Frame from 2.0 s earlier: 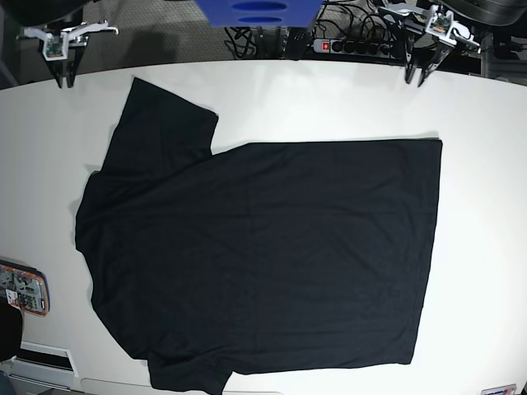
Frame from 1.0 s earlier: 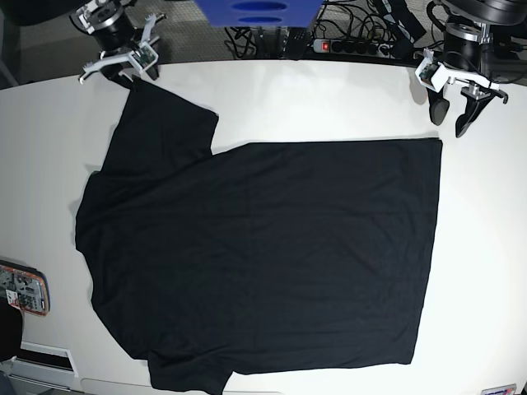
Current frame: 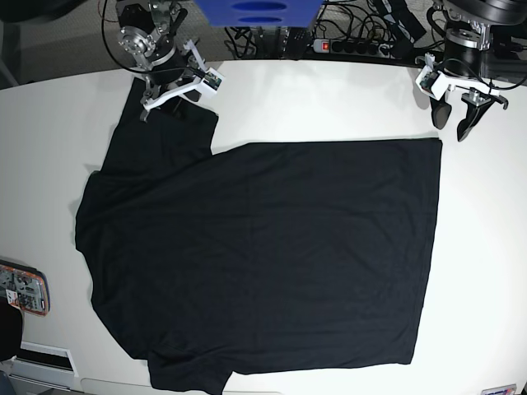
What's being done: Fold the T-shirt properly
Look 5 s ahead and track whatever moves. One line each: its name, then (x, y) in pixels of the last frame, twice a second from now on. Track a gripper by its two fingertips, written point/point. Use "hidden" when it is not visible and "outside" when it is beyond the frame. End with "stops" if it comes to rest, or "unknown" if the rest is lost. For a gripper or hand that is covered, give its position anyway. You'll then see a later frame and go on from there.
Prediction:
black T-shirt: (251, 246) (251, 248) (251, 249) (251, 249) (251, 249) (251, 249) (251, 249) (251, 249) (251, 249) (250, 253) (248, 263)
robot's left gripper: (460, 143)/(441, 133) (457, 140)/(438, 129) (457, 140)/(438, 129) (457, 151)/(440, 136) (416, 164)/(407, 144) (421, 150)/(414, 130) (426, 163)/(420, 142) (419, 150)/(419, 149) (429, 155)/(429, 154) (439, 184)/(439, 184) (441, 215)/(440, 214)
robot's right gripper: (173, 100)/(161, 117) (145, 104)/(133, 119) (129, 119)/(128, 120) (129, 120)/(129, 120) (129, 120)/(128, 121) (129, 120)/(128, 121) (129, 120)/(128, 121) (129, 120)/(128, 121) (127, 123)/(127, 124) (115, 131)/(114, 132) (115, 167)/(114, 168)

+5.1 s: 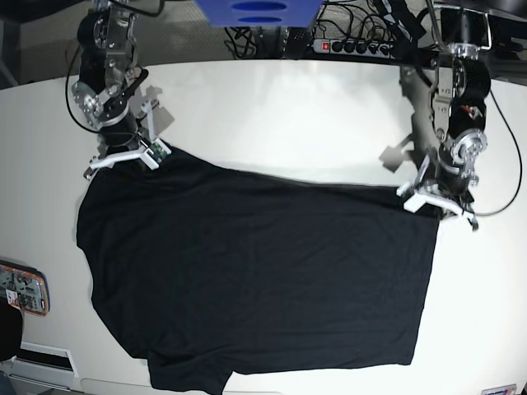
black T-shirt: (248, 266) (251, 277) (251, 283) (252, 288) stops
robot's left gripper: (440, 227)/(439, 227) (418, 234)/(418, 233) (420, 252)/(420, 251) (433, 269)/(433, 268) (432, 259)/(432, 258) (420, 258)/(419, 258) (425, 272)/(425, 272) (426, 274)/(426, 274) (426, 274)/(426, 273) (432, 284)/(421, 266) (424, 290)/(396, 259)
robot's right gripper: (122, 173)/(121, 174) (98, 226)/(97, 227) (114, 217)/(113, 217) (98, 248)/(97, 249) (111, 236)/(110, 237) (124, 233)/(123, 234) (126, 244)/(125, 245) (117, 267)/(112, 270) (123, 263)/(104, 276) (122, 266)/(102, 279) (129, 284)/(105, 290)

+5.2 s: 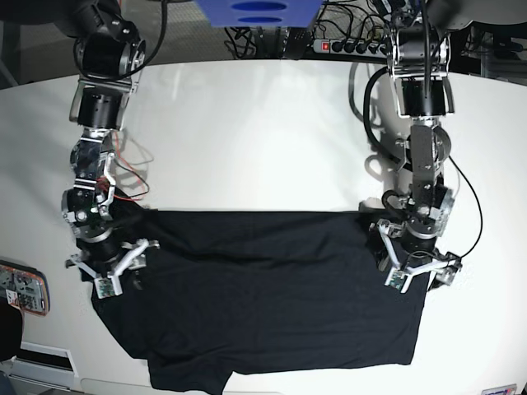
black T-shirt: (252, 289) (252, 289) (252, 288) (249, 276) (249, 272) (249, 272) (245, 267) (247, 260) (252, 239) (256, 212) (254, 195)
robot's left gripper: (429, 293)/(387, 274) (414, 255)/(372, 249) (412, 245)/(370, 241) (434, 212)/(393, 211) (439, 223)/(394, 218) (422, 239)/(380, 228) (413, 225)/(372, 218) (411, 199)/(369, 190) (422, 158)/(378, 150) (432, 127)/(387, 120) (430, 110)/(385, 102)
robot's right gripper: (133, 276)/(109, 279) (147, 245)/(125, 247) (152, 223)/(130, 224) (150, 198)/(129, 200) (151, 194)/(129, 196) (150, 194)/(128, 196) (151, 183)/(128, 186) (150, 179)/(128, 182) (150, 164)/(127, 167) (143, 134)/(120, 138) (134, 109)/(111, 113)

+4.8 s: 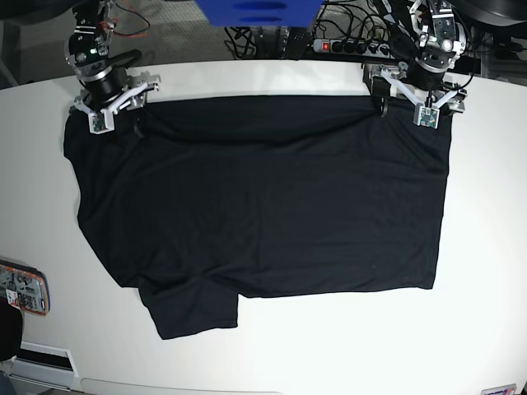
black T-shirt: (255, 200) (254, 187) (255, 176) (257, 175) stops
robot's left gripper: (432, 121)/(387, 113) (432, 104)/(387, 94) (433, 99)/(388, 88) (434, 107)/(388, 95) (440, 102)/(393, 89) (445, 128)/(397, 116) (447, 144)/(397, 131) (418, 189)/(368, 175) (418, 249)/(392, 242) (457, 269)/(434, 269) (464, 240)/(443, 241)
robot's right gripper: (135, 120)/(112, 124) (134, 101)/(110, 105) (133, 95)/(110, 100) (132, 116)/(108, 121) (121, 128)/(96, 134) (123, 135)/(97, 141) (122, 173)/(97, 183) (145, 185)/(122, 201) (177, 175)/(152, 188) (188, 167)/(163, 179) (190, 165)/(164, 177)

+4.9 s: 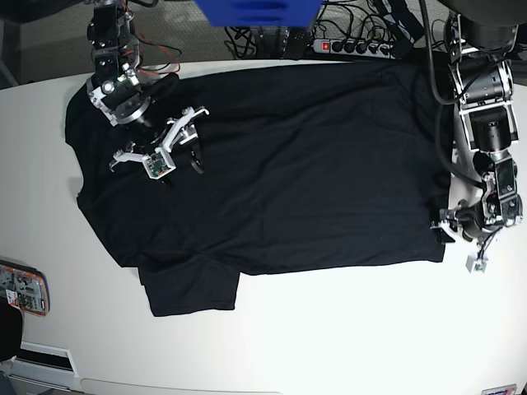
robot's left gripper: (465, 244)/(443, 244) (449, 242)/(427, 243) (430, 245)/(429, 245) (424, 244)/(423, 244) (425, 238)/(424, 238) (425, 236)/(424, 236) (425, 236)/(424, 236) (425, 236)/(424, 236) (425, 236)/(424, 236) (426, 236)/(425, 236) (434, 253)/(433, 253)
robot's right gripper: (190, 165)/(164, 177) (190, 165)/(164, 178) (189, 165)/(164, 178) (189, 168)/(164, 180) (166, 252)/(139, 263) (164, 254)/(141, 260) (165, 257)/(143, 260) (158, 259)/(137, 265) (156, 252)/(135, 255) (146, 259)/(144, 260) (134, 265)/(132, 265)

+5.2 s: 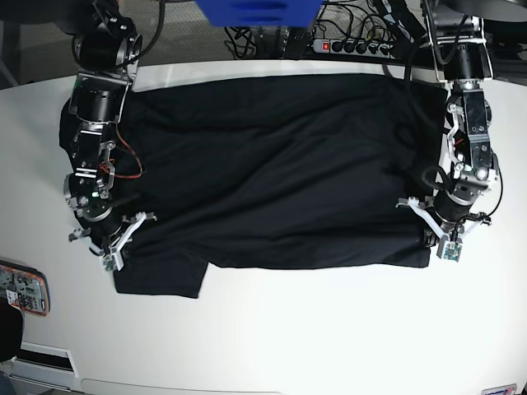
black T-shirt: (249, 176) (249, 163) (251, 153) (249, 147) (248, 143) (245, 145) (240, 148) stops
robot's left gripper: (432, 251)/(431, 251) (470, 229)/(469, 229) (466, 210)/(465, 210) (457, 192)/(456, 192) (457, 192)/(456, 192) (457, 192)/(457, 192) (458, 194)/(457, 194) (455, 191)/(455, 191) stops
robot's right gripper: (122, 249)/(120, 249) (121, 243)/(119, 243) (104, 217)/(102, 218) (111, 185)/(103, 187) (115, 188)/(85, 196) (129, 241)/(99, 249) (125, 219)/(96, 228) (155, 247)/(129, 259) (168, 259)/(142, 269) (175, 245)/(150, 254) (166, 263)/(162, 265)

